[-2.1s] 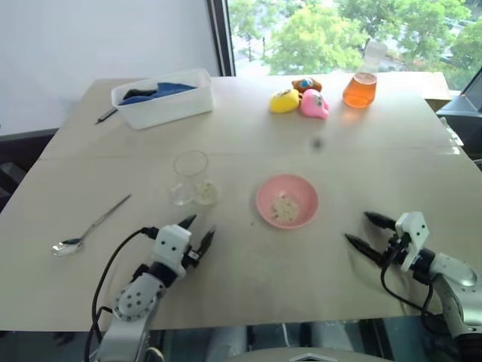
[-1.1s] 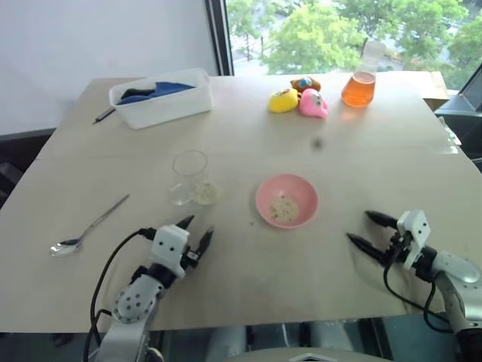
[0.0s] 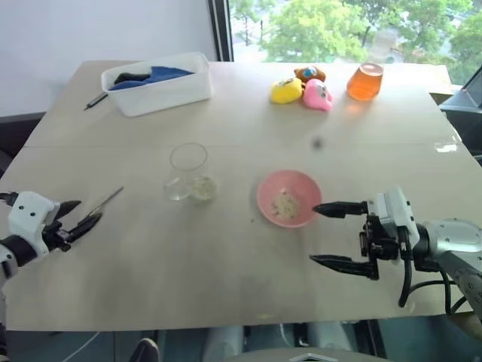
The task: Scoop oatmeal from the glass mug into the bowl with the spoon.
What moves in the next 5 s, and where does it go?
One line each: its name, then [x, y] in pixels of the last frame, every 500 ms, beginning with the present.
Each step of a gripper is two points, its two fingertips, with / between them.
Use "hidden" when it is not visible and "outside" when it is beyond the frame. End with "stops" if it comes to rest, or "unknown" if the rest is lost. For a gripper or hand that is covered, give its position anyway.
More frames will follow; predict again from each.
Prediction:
metal spoon: [78, 222] [77, 223] [78, 217] [99, 159] [170, 47] [276, 71] [279, 72] [281, 71] [290, 64] [294, 66] [291, 73]
glass mug: [192, 173] [189, 174] [186, 174] [192, 172] [191, 172] [182, 174] [182, 174] [181, 174] [179, 175] [179, 175] [182, 173]
pink bowl: [289, 198] [285, 197] [281, 196] [287, 196] [286, 197] [279, 196] [279, 196] [278, 196] [277, 196] [279, 196] [281, 195]
spoonful of oatmeal: [203, 187] [200, 188] [197, 189] [202, 186] [202, 188] [192, 190] stops
left gripper: [81, 201]/[102, 213] [78, 213]/[91, 220] [80, 214]/[85, 216] [99, 159]/[104, 162] [172, 51]/[176, 56] [272, 72]/[276, 77] [276, 74]/[280, 78] [259, 73]/[266, 80] [178, 73]/[197, 86] [128, 122]/[154, 132] [135, 181]/[160, 187]
right gripper: [312, 209]/[309, 257] [312, 207]/[308, 255] [311, 205]/[307, 252] [309, 181]/[302, 223] [314, 92]/[293, 114] [301, 34]/[292, 39] [296, 14]/[287, 18] [305, 21]/[298, 24] [319, 15]/[312, 18] [324, 18]/[318, 21] [319, 24]/[313, 27]

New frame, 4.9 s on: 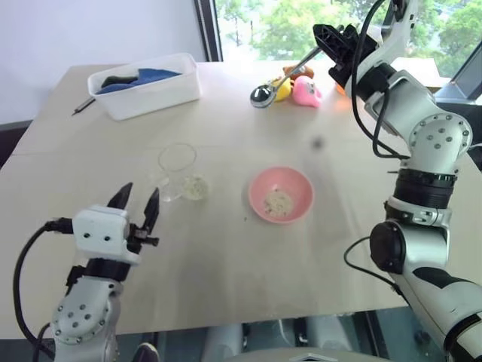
metal spoon: [291, 73] [290, 72] [291, 75] [291, 77] [290, 78] [289, 78] [279, 87] [272, 109] [265, 131] [261, 144] [269, 131]
glass mug: [182, 173] [182, 173] [182, 173] [182, 173] [184, 177] [186, 180] [196, 171] [216, 165] [235, 158] [247, 155] [249, 154]
spoonful of oatmeal: [194, 188] [194, 188] [194, 188] [194, 188] [195, 192] [196, 195] [204, 188] [220, 182] [237, 177] [247, 173] [250, 170]
left gripper: [133, 182]/[158, 187] [145, 179]/[167, 186] [151, 173]/[166, 179] [151, 173]/[168, 178] [155, 168]/[167, 175] [159, 163]/[167, 173] [171, 150]/[176, 161] [195, 141]/[199, 150] [219, 132]/[222, 139] [232, 127]/[236, 132] [231, 129]/[235, 134]
right gripper: [319, 24]/[313, 27] [319, 24]/[313, 27] [320, 26]/[314, 29] [319, 29]/[313, 32] [318, 29]/[312, 32] [316, 29]/[310, 32] [304, 36]/[298, 39] [286, 65]/[281, 68] [268, 94]/[263, 97] [262, 107]/[258, 111] [283, 89]/[278, 93]

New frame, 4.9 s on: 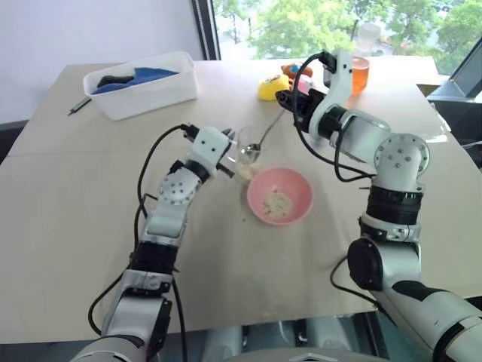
metal spoon: [267, 133] [273, 122] [279, 112] [293, 139] [305, 155] [297, 149] [283, 132] [269, 128] [261, 140] [255, 149] [257, 150]
spoonful of oatmeal: [249, 170] [252, 170] [255, 169] [265, 172] [281, 188] [288, 200] stops
left gripper: [230, 128]/[235, 134] [231, 130]/[236, 135] [233, 132]/[236, 136] [228, 128]/[231, 134] [227, 127]/[230, 133] [229, 129]/[233, 134] [230, 132]/[233, 137] [231, 134]/[234, 140] [226, 133]/[233, 144] [222, 130]/[233, 148] [215, 141]/[229, 153]
right gripper: [280, 90]/[276, 94] [294, 82]/[289, 86] [308, 74]/[303, 78] [318, 99]/[313, 102] [313, 115]/[309, 119] [299, 106]/[294, 110] [292, 85]/[287, 89] [280, 80]/[276, 84] [283, 56]/[276, 61] [287, 40]/[279, 44] [300, 61]/[292, 66]

